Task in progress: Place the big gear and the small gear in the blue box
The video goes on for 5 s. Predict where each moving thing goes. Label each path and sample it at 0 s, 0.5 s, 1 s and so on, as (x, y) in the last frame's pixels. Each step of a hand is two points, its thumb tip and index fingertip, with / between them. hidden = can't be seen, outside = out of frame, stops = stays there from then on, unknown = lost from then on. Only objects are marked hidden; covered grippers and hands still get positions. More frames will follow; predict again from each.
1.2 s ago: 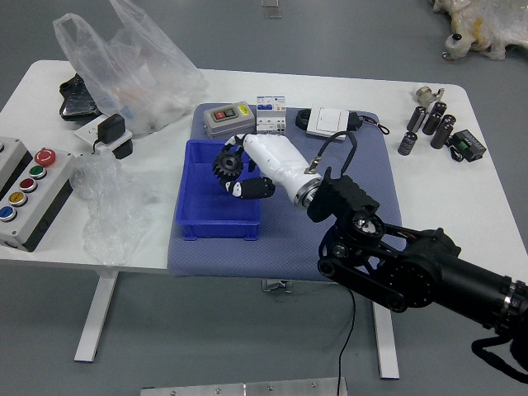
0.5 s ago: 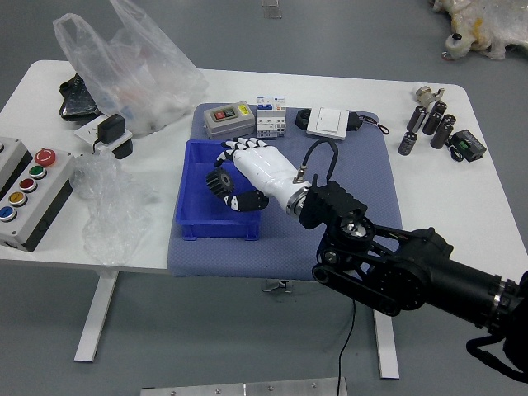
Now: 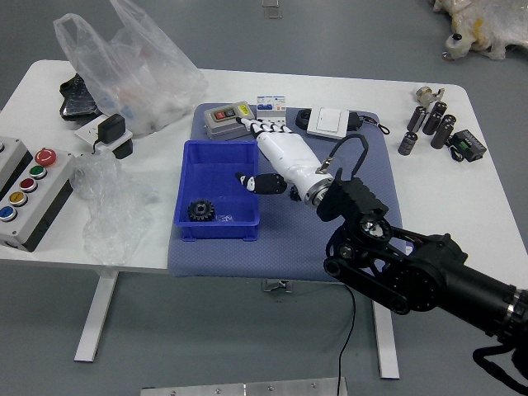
small black gear: (297, 192) (297, 192) (297, 192) (298, 184) (287, 162) (244, 164) (221, 196) hidden (236, 177) stops
white and black robot hand: (237, 175)/(237, 120) (287, 187)/(294, 137) (291, 202)/(295, 164) (291, 192)/(293, 168) (281, 170)/(282, 153) (240, 163)/(234, 140) (218, 172)/(212, 137) (296, 117)/(311, 69) (426, 44)/(461, 15) (509, 38)/(521, 19) (502, 53)/(484, 55)

